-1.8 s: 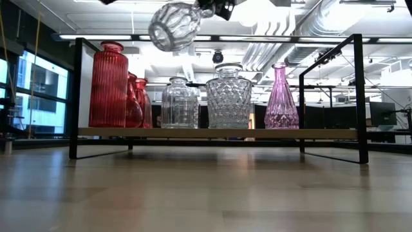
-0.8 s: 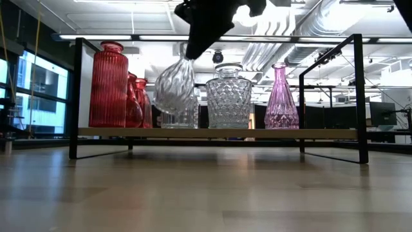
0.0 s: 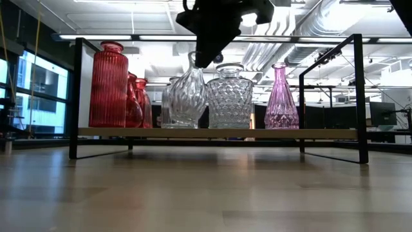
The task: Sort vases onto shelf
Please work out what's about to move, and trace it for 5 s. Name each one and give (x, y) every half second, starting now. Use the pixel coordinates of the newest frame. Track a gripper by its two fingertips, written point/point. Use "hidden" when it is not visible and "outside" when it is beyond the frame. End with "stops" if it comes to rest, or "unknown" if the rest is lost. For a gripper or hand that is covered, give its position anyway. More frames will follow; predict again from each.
clear wavy glass vase: (189, 94) (187, 95) (185, 95) (183, 96) stops
robot's right gripper: (202, 67)/(202, 67) (199, 64)/(195, 64) (190, 62)/(187, 62) (189, 65)/(186, 65) (187, 64)/(184, 64) (179, 60)/(176, 60) (179, 63)/(177, 63) (186, 64)/(183, 64) (188, 64)/(185, 64) (183, 62)/(181, 62) (183, 61)/(180, 62)

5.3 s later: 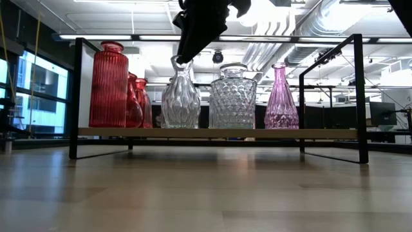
robot's right gripper: (184, 62)/(180, 63) (182, 35)/(180, 37) (207, 29)/(208, 33) outside/(240, 3) outside outside outside outside outside outside outside

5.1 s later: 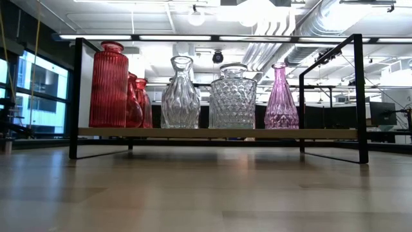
clear wavy glass vase: (181, 96) (181, 96) (181, 96) (181, 96) (181, 96) (181, 96) (181, 96) (182, 96) (189, 96) (193, 96) (194, 96)
round pink glass vase: hidden hidden (3, 116) (3, 116) (3, 116) (13, 116) (32, 117) (54, 118) (65, 118) (72, 118) (73, 119)
clear diamond-patterned jar vase: (233, 99) (233, 99) (233, 99) (233, 99) (233, 99) (233, 99) (233, 99) (234, 99) (240, 99) (244, 99) (245, 99)
wooden shelf with black frame: (218, 126) (218, 126) (218, 126) (218, 126) (218, 126) (218, 126) (218, 126) (219, 126) (224, 126) (228, 127) (229, 127)
tall red ribbed vase: (109, 86) (109, 86) (109, 86) (109, 86) (109, 86) (109, 86) (109, 86) (110, 86) (116, 86) (120, 86) (121, 86)
robot's left gripper: outside outside outside outside outside outside outside outside (23, 126)/(23, 126) outside outside

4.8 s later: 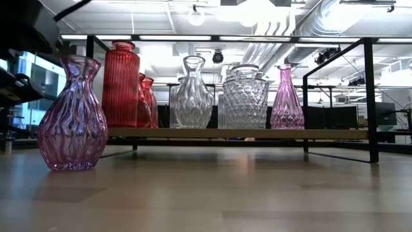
round pink glass vase: (73, 119) (73, 119) (80, 119) (93, 119) (106, 119) (119, 120) (142, 120) (176, 121) (191, 121) stops
robot's left gripper: outside (3, 112)/(3, 112) (29, 122)/(29, 122) (82, 137)/(82, 137) (43, 130)/(43, 130) (87, 126)/(87, 126) (114, 118)/(114, 118) (151, 100)/(151, 100) (175, 87)/(175, 87) (167, 67)/(167, 67) outside

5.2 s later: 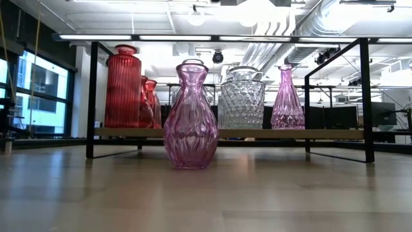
round pink glass vase: (191, 121) (191, 121) (191, 121) (191, 121) (191, 121) (189, 119) (223, 88) (265, 49) (260, 29) (256, 9) (303, 10)
robot's right gripper: outside (176, 34)/(189, 44) (171, 28)/(190, 42) (203, 50)/(222, 59) (186, 64)/(205, 72) (194, 81)/(211, 87) (203, 80)/(205, 81) (262, 1)/(263, 1) outside outside outside

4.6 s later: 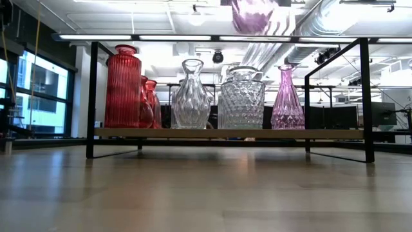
round pink glass vase: (255, 5) (315, 12) (303, 51) (293, 75) (292, 91) (295, 94) (296, 95) (299, 99) stops
robot's right gripper: outside outside (314, 27)/(314, 27) (296, 49)/(296, 49) (294, 70)/(294, 70) (297, 73)/(297, 73) (297, 73)/(298, 73) (298, 72)/(300, 74) (301, 76)/(303, 77) (295, 71)/(297, 72) (289, 62)/(291, 63)

